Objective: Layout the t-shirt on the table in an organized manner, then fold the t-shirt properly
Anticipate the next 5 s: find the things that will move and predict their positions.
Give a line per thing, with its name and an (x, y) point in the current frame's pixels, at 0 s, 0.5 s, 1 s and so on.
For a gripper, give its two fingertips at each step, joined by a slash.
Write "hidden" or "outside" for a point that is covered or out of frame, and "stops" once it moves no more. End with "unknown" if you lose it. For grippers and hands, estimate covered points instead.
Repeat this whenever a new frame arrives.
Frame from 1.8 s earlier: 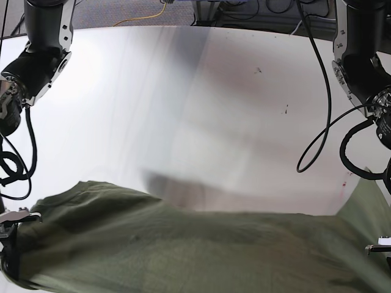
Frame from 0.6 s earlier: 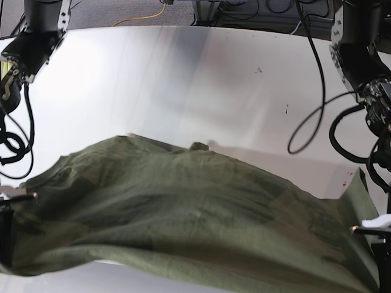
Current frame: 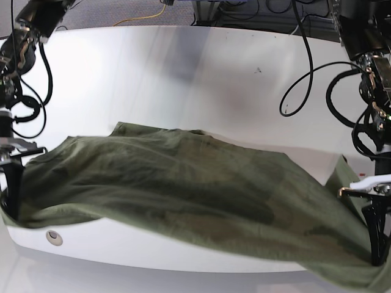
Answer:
olive green t-shirt: (200, 197) (201, 186) (203, 178) (206, 182) (208, 184) (209, 181) (208, 178) (207, 175) stops
robot's left gripper: (390, 266)/(388, 266) (382, 244)/(380, 244) (356, 244)/(354, 244) (340, 253)/(339, 253) (335, 249)/(333, 249) (337, 227)/(331, 228) (351, 226)/(326, 229) (368, 224)/(337, 226) (382, 196)/(352, 200) (386, 178)/(356, 182) (388, 172)/(358, 176)
robot's right gripper: (5, 227)/(4, 227) outside (41, 225)/(40, 225) (65, 241)/(65, 241) (87, 243)/(86, 243) (88, 239)/(88, 239) (104, 241)/(76, 237) (95, 209)/(66, 209) (88, 180)/(63, 175) (101, 151)/(80, 143) (102, 153)/(84, 141)

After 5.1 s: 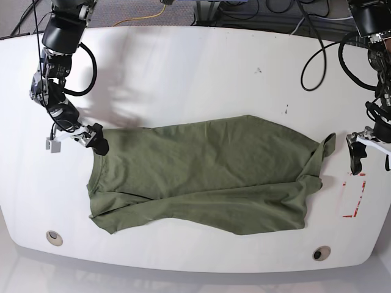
olive green t-shirt: (206, 175) (207, 175) (213, 176) (220, 178) stops
robot's right gripper: (104, 155)/(87, 143) (116, 151)/(104, 143) (116, 143)/(116, 143) (110, 171)/(109, 171) (148, 218)/(147, 218) (163, 205)/(138, 195) (135, 167)/(111, 162) (143, 174)/(120, 173) (157, 180)/(135, 178) (170, 180)/(148, 179) (163, 180)/(148, 179)

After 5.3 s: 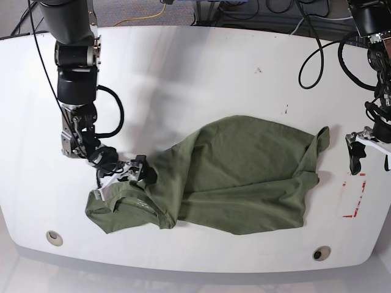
olive green t-shirt: (222, 180) (222, 180) (222, 180) (222, 180) (221, 180) (221, 179) (216, 177) (208, 174) stops
robot's left gripper: (387, 173)/(357, 176) (387, 173)/(357, 177) (387, 173)/(357, 177) (370, 175)/(339, 172) (356, 178)/(324, 170) (351, 175)/(319, 167) stops
robot's right gripper: (153, 185)/(131, 182) (148, 189)/(125, 185) (160, 183)/(135, 181) (164, 182)/(144, 180) (165, 180)/(147, 179) (159, 176)/(155, 175) (149, 175)/(148, 175) (144, 181)/(140, 181) (149, 180)/(135, 180) (145, 179)/(131, 179) (138, 179)/(127, 179)

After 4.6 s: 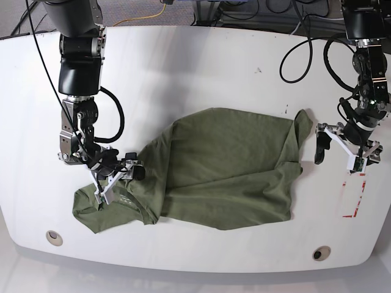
olive green t-shirt: (206, 173) (206, 173) (204, 173) (201, 176) (191, 169) (177, 156) (170, 149) stops
robot's left gripper: (351, 174)/(319, 166) (351, 174)/(319, 166) (350, 174)/(319, 166) (351, 174)/(319, 166) (350, 173)/(319, 166) (343, 170)/(311, 161) (315, 146)/(285, 128) (304, 126)/(276, 109) (306, 120)/(280, 108) (286, 120)/(261, 104) (285, 120)/(271, 111)
robot's right gripper: (142, 179)/(129, 179) (135, 179)/(130, 179) (133, 175)/(133, 175) (108, 183)/(107, 183) (98, 143)/(98, 143) (89, 101)/(88, 101) (92, 91)/(92, 91) (92, 99)/(92, 99) (96, 100)/(95, 100) stops

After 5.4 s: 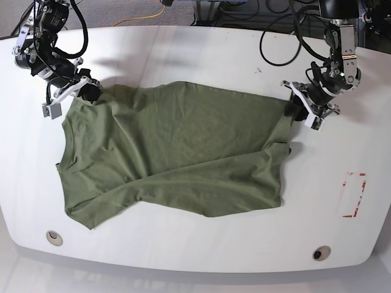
olive green t-shirt: (170, 149) (179, 150) (192, 153) (202, 151) (205, 149) stops
robot's left gripper: (296, 121)/(287, 118) (301, 124)/(300, 124) (334, 162)/(334, 162) (341, 126)/(340, 126) (333, 111)/(332, 110) (333, 107)/(332, 107) stops
robot's right gripper: (96, 100)/(95, 100) (95, 103)/(94, 102) (80, 118)/(79, 118) (83, 79)/(83, 79) (109, 89)/(101, 85) (123, 100)/(117, 89) (128, 99)/(124, 88) (129, 104)/(123, 94) (129, 103)/(123, 93) (139, 103)/(133, 94) (136, 102)/(135, 102)

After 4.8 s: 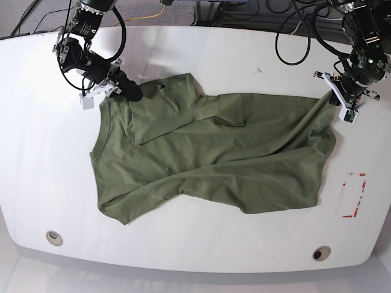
olive green t-shirt: (206, 148) (206, 148) (206, 144) (203, 133) (198, 118) (195, 109) stops
robot's left gripper: (333, 107)/(332, 106) (333, 107)/(332, 106) (332, 107)/(331, 106) (322, 98)/(321, 98) (321, 78)/(320, 77) (327, 67)/(325, 66) (345, 79)/(316, 59) (363, 108)/(332, 90) (369, 152)/(335, 139) (345, 166)/(337, 164) (318, 173)/(318, 173)
robot's right gripper: (137, 102)/(135, 98) (135, 104)/(135, 103) (127, 91)/(127, 91) (122, 62)/(122, 62) (125, 26)/(125, 25) (108, 28)/(102, 25) (103, 34)/(84, 21) (89, 68)/(68, 60) (97, 117)/(75, 112) (97, 141)/(96, 141) (116, 161)/(115, 161)

